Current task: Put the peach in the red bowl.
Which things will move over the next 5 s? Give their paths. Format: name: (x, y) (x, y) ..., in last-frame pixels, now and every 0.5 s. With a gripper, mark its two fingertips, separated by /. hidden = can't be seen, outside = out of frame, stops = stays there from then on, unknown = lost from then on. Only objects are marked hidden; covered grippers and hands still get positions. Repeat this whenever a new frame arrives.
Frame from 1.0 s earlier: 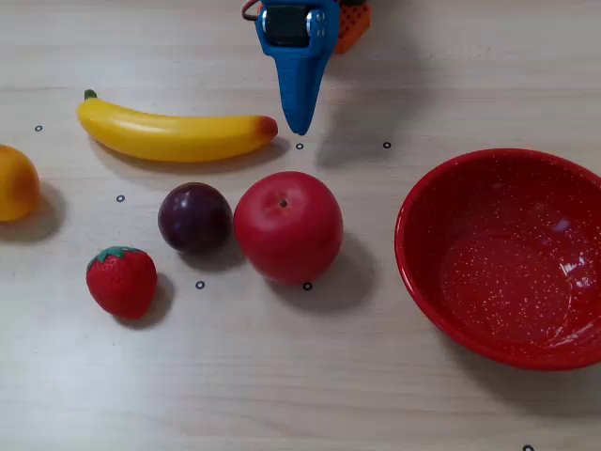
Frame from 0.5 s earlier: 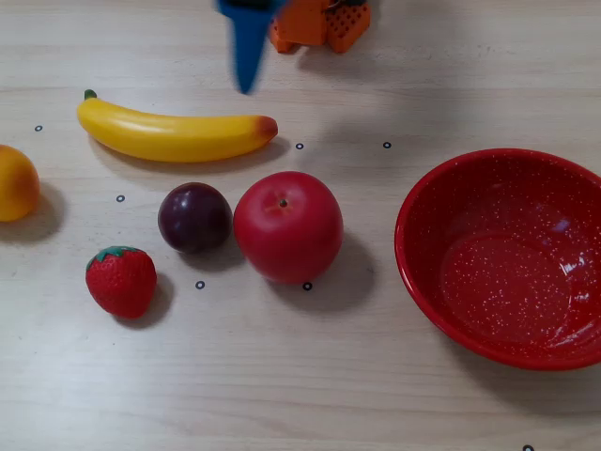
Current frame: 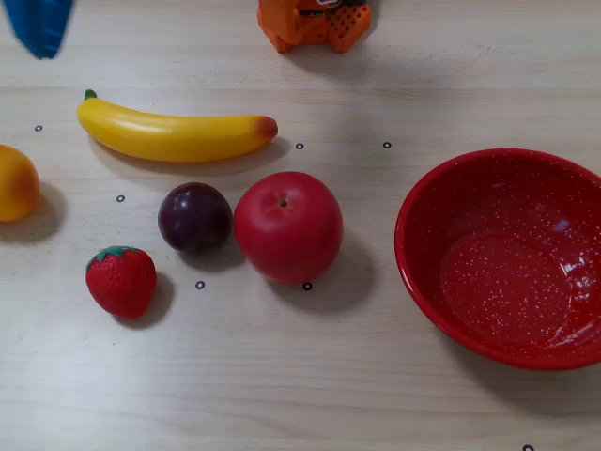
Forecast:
yellow-orange peach: (2, 183) (2, 183) (2, 183) (2, 183) (2, 183) (2, 183) (3, 183) (4, 178) (1, 130) (81, 45) (418, 24)
blue robot gripper: (52, 55)/(40, 57) outside outside outside (23, 164)/(0, 193) (21, 175)/(0, 212) (21, 180)/(0, 224) (20, 177)/(0, 225) (7, 122)/(0, 169) (5, 52)/(0, 99) outside

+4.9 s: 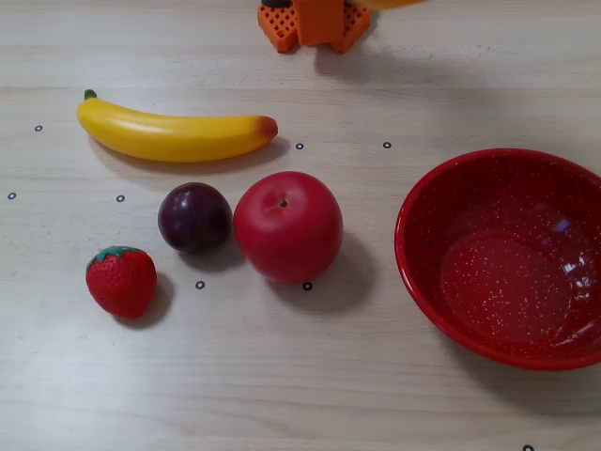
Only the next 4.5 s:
yellow-orange peach: (392, 0) (521, 118) (519, 166) (518, 207) (528, 220) (531, 243) (526, 265) stops
blue robot gripper: outside (494, 108)/(575, 179) (494, 157)/(571, 229) (494, 199)/(569, 271) (492, 215)/(572, 288) (473, 185)/(529, 238) (377, 81)/(385, 92) (295, 48)/(294, 51) (289, 99)/(287, 102) (291, 128)/(289, 130)

